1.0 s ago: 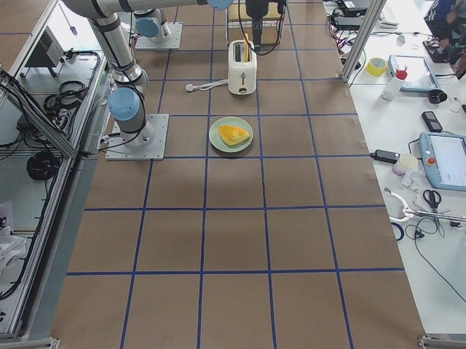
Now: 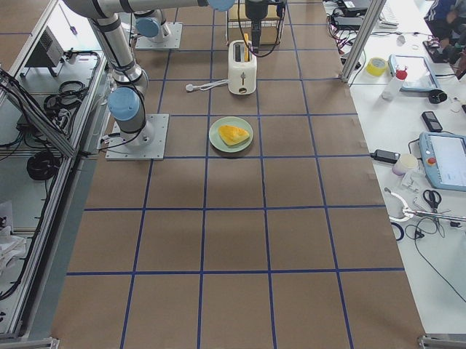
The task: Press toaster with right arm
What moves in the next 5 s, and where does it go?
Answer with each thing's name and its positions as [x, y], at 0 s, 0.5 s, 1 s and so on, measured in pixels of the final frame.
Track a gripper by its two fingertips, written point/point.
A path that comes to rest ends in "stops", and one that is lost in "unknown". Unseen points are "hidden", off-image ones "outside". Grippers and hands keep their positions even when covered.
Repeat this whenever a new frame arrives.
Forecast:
black robot gripper: [255, 53]/[255, 52] [252, 52]/[252, 51] [249, 51]/[249, 50] [246, 50]/[246, 49] [244, 55]/[245, 54] [242, 63]/[243, 63] [241, 70]/[243, 70] [242, 75]/[243, 75] [242, 78]/[243, 78] [242, 81]/[244, 81] [242, 83]/[244, 83]

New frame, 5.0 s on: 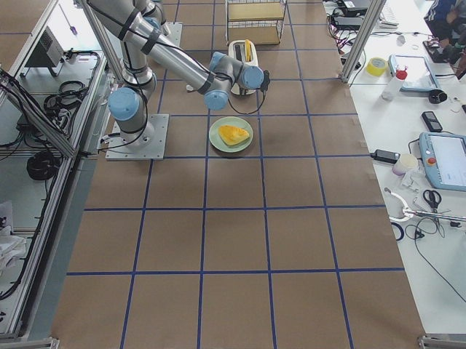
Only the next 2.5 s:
black robot gripper: [242, 84]/[244, 84] [244, 74]/[246, 74] [246, 65]/[247, 64] [250, 60]/[251, 59] [254, 56]/[254, 55] [258, 52]/[258, 51]

